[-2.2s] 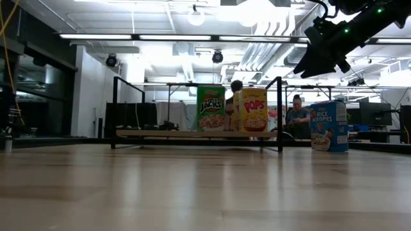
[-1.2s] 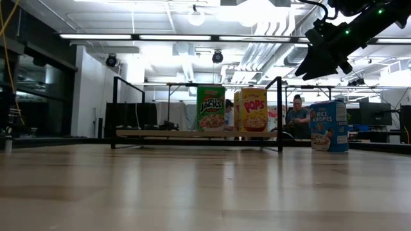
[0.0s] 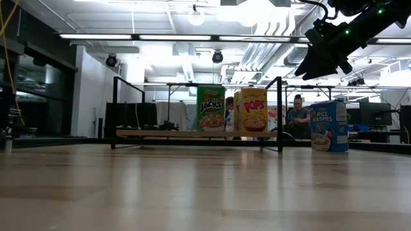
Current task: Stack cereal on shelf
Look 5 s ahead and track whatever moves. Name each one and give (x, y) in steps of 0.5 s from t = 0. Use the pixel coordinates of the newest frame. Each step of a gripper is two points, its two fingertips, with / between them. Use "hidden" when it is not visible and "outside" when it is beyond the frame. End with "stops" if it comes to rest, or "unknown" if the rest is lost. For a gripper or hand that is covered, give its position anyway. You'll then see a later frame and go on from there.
blue Rice Krispies box: hidden hidden (159, 83) (153, 104) (155, 106) (159, 107) (162, 109) stops
robot's left gripper: outside (119, 26)/(125, 20) (155, 72)/(157, 70) (156, 92)/(154, 92) (157, 95)/(155, 95) (163, 96)/(161, 96) (164, 96)/(161, 96) (166, 87)/(165, 88) (178, 61)/(180, 56) (175, 31)/(175, 20) (145, 16)/outside
robot's right gripper: (295, 75)/(302, 80) (295, 75)/(302, 79) (292, 78)/(299, 82) (292, 78)/(298, 81) (292, 78)/(298, 81) (292, 78)/(298, 81) (292, 78)/(298, 81) (292, 78)/(298, 81) (290, 75)/(296, 78) (286, 69)/(293, 74) (316, 66)/(325, 67)

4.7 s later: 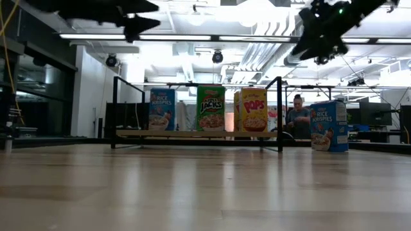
blue Rice Krispies box: (329, 126) (329, 126) (329, 126) (327, 118) (316, 82) (305, 45) (280, 2) (196, 42) (181, 83) (189, 94) (188, 99)
robot's left gripper: (162, 23)/(160, 10) (142, 18)/(137, 1) (142, 16)/outside (142, 15)/outside (142, 16)/outside (142, 15)/outside (141, 10)/outside (142, 13)/outside stops
robot's right gripper: (290, 56)/(297, 61) (312, 70)/(321, 72) (319, 92)/(332, 90) (318, 105)/(334, 101) (322, 121)/(333, 116) (329, 101)/(333, 101) outside/(288, 2) (205, 29)/(207, 34) (184, 73)/(187, 74) (193, 88)/(196, 89) (190, 89)/(194, 90)

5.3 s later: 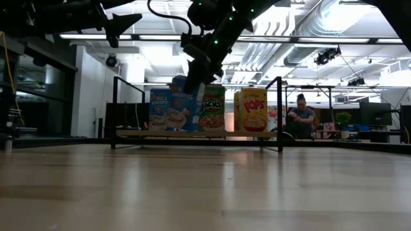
blue Rice Krispies box: (184, 103) (180, 105) (180, 105) (180, 105) (179, 105) (174, 106) (169, 106) (166, 106) (165, 106) (165, 106) (162, 106)
robot's left gripper: (142, 15)/outside (143, 16)/outside (143, 18)/(139, 2) (143, 21)/(140, 5) (143, 22)/(141, 7) (143, 24)/(141, 9) (143, 24)/(141, 10) (143, 25)/(142, 11) (143, 27)/(142, 13) stops
robot's right gripper: (185, 91)/(190, 93) (174, 82)/(180, 85) (194, 60)/(197, 63) (202, 100)/(202, 101) (193, 98)/(193, 98) (187, 95)/(187, 95) (182, 88)/(182, 88) (187, 86)/(187, 86) (179, 97)/(179, 97) (178, 99)/(178, 99) (174, 101)/(174, 101)

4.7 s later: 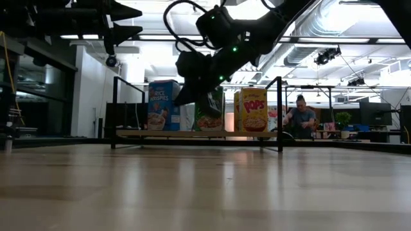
robot's left gripper: (143, 28)/(142, 14) (143, 28)/(142, 15) (143, 29)/(142, 16) (143, 31)/(142, 23) (130, 39)/(130, 39) (121, 46)/(121, 46) (114, 43)/(114, 43) (114, 44)/(114, 44) (114, 44)/(114, 44) (103, 45)/(103, 45) (100, 50)/(100, 50)
robot's right gripper: (175, 104)/(175, 104) (177, 100)/(177, 100) (184, 92)/(184, 92) (249, 39)/(249, 39) (281, 31)/(281, 31) (276, 39)/(276, 39) (305, 39)/(305, 39) (312, 46)/(312, 46) (314, 62)/(314, 62) (316, 67)/(316, 67) (323, 51)/(323, 51)

